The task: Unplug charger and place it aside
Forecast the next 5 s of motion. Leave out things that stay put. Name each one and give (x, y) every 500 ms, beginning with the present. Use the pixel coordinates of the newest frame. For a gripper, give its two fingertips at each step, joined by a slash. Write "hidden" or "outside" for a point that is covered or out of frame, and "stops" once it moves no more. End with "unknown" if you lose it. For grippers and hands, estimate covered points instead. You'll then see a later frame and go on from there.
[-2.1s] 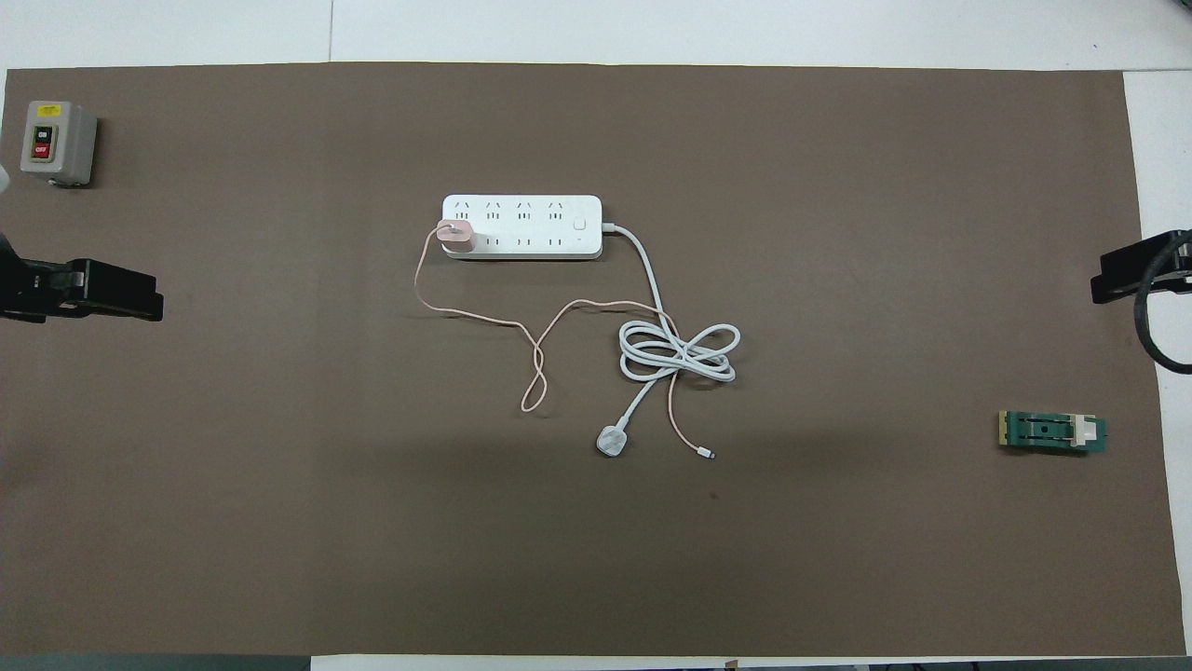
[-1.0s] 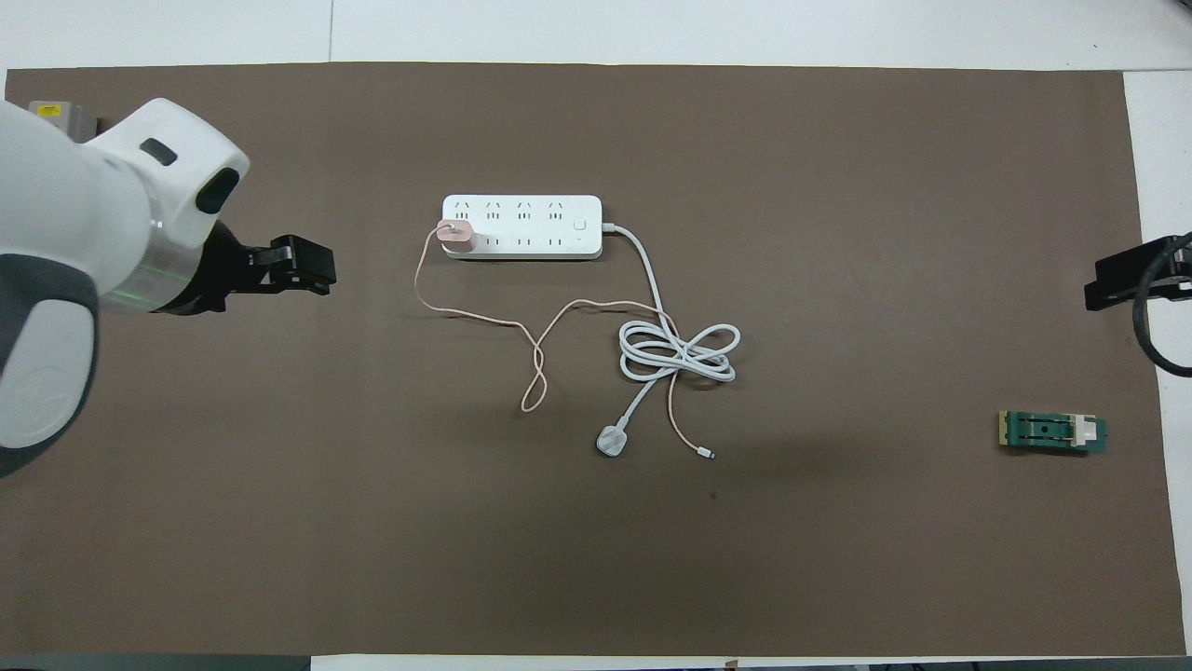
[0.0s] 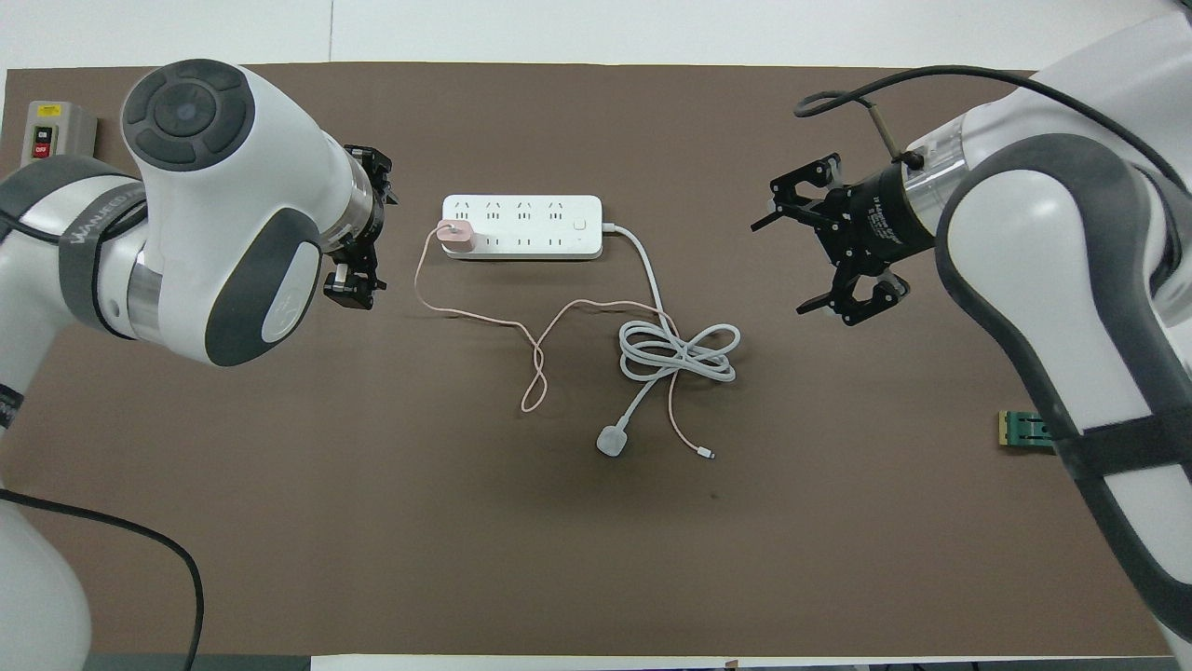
pink charger with cable: (454, 235) (454, 235) (454, 235) (454, 235) (454, 235) (454, 235) (454, 235) (454, 235) (454, 235) (433, 232) (395, 232)
robot's left gripper: (391, 187)/(392, 261) (427, 174)/(431, 238) (438, 177)/(443, 241) (444, 191)/(449, 253) (448, 202)/(452, 261) (455, 213)/(459, 272) (457, 225)/(459, 266) (458, 227)/(457, 249) (457, 226)/(455, 248) (435, 220)/(429, 243) (393, 216)/(375, 235)
robot's right gripper: (741, 291)/(713, 213) (608, 289)/(599, 220) (581, 290)/(573, 228) (580, 274)/(572, 212) (577, 262)/(570, 200) stops

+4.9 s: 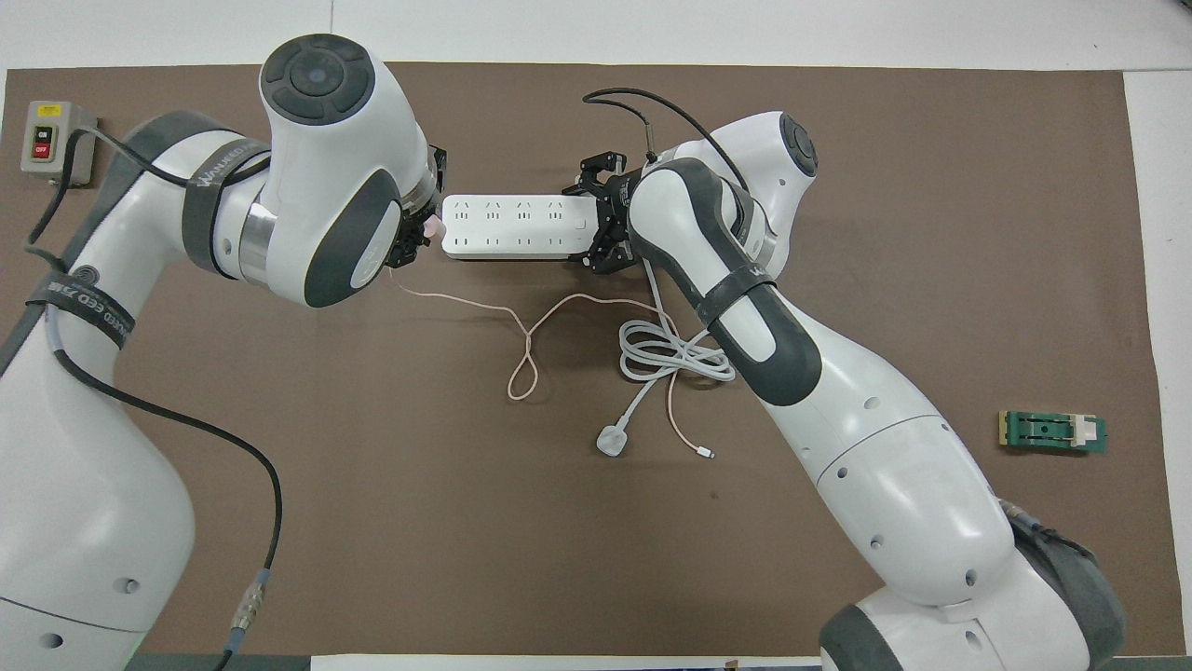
pink charger with cable: (425, 227) (295, 248) (255, 320) (266, 383) (254, 395) stops
robot's left gripper: (410, 214)/(396, 235) (313, 247)/(285, 254) (270, 340)/(244, 336) (276, 397)/(254, 393) (250, 407)/(198, 400) (159, 378)/(85, 373) (111, 327)/(23, 325) (164, 307)/(70, 325) (143, 327)/(44, 348) (134, 325)/(31, 345) (169, 310)/(66, 323)
robot's right gripper: (574, 256)/(567, 195) (587, 234)/(580, 169) (674, 194)/(663, 117) (785, 195)/(758, 109) (947, 223)/(878, 164) (1106, 210)/(1008, 199) outside/(1153, 238) outside/(1141, 313) outside/(1130, 293) outside/(1126, 289) outside/(1132, 313)

